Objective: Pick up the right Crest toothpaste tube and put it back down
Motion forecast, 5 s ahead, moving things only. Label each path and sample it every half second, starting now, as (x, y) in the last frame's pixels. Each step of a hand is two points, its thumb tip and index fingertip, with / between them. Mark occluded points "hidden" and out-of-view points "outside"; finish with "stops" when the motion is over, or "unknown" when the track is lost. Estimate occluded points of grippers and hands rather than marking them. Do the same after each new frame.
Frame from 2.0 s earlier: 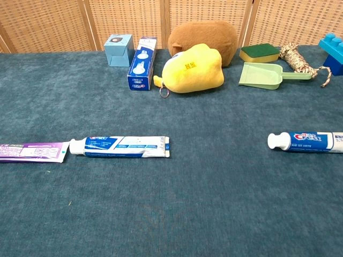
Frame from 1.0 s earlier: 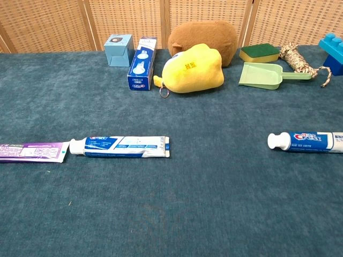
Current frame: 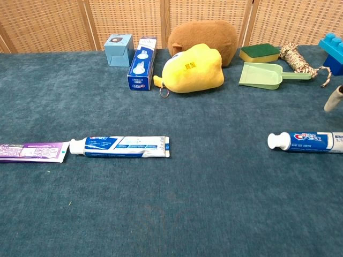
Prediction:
blue and white Crest toothpaste tube: (318, 142) (318, 142) (318, 143) (316, 144) (310, 139) (306, 132) (302, 124) (285, 118) (257, 124) (226, 130) (205, 134)
left robot hand: outside outside outside outside outside outside outside (0, 88)/(21, 60) (56, 97)/(85, 69) (98, 110)/(127, 82) (114, 120)/(145, 92)
right robot hand: (342, 139)/(327, 109) (342, 149)/(328, 121) (341, 156)/(327, 129) (334, 156)/(323, 133) (324, 148)/(319, 130) (318, 140)/(318, 123) (318, 132)/(318, 114) (305, 130)/(304, 109) (276, 134)/(273, 111) (244, 140)/(242, 116) (224, 145)/(222, 120)

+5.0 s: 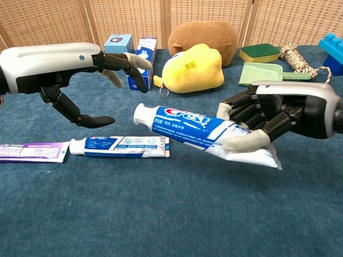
blue and white Crest toothpaste tube: (205, 134) (195, 130) (192, 129) (196, 127) (201, 127) (200, 122) (199, 113) (202, 101) (207, 94) (218, 89) (243, 88)
left robot hand: (114, 120)/(145, 92) (118, 125)/(150, 96) (125, 121)/(152, 97) (130, 115)/(148, 100) (128, 105)/(146, 101) (128, 113)/(146, 102) (127, 108)/(144, 96) (126, 102)/(138, 93) (121, 100)/(125, 97) (108, 92)/(112, 91) (58, 69)/(75, 60)
right robot hand: (224, 145)/(222, 120) (212, 140)/(212, 118) (209, 140)/(210, 117) (213, 139)/(213, 117) (219, 138)/(218, 116) (216, 126)/(217, 108) (214, 114)/(217, 99) (220, 93)/(223, 85) (227, 82)/(230, 80) (234, 80)/(242, 76) (257, 81)/(265, 75)

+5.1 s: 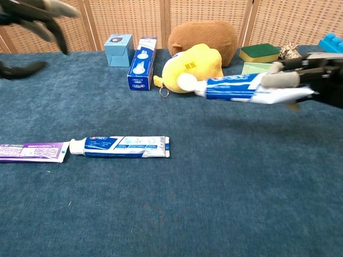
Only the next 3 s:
blue and white Crest toothpaste tube: (249, 88) (295, 89) (310, 96) (300, 106) (293, 128) stops
right robot hand: (262, 81)/(270, 74) (309, 81)/(314, 75) (326, 84)/(327, 77) (320, 81)/(313, 72) (337, 76)/(326, 57) (342, 70)/(337, 47) outside

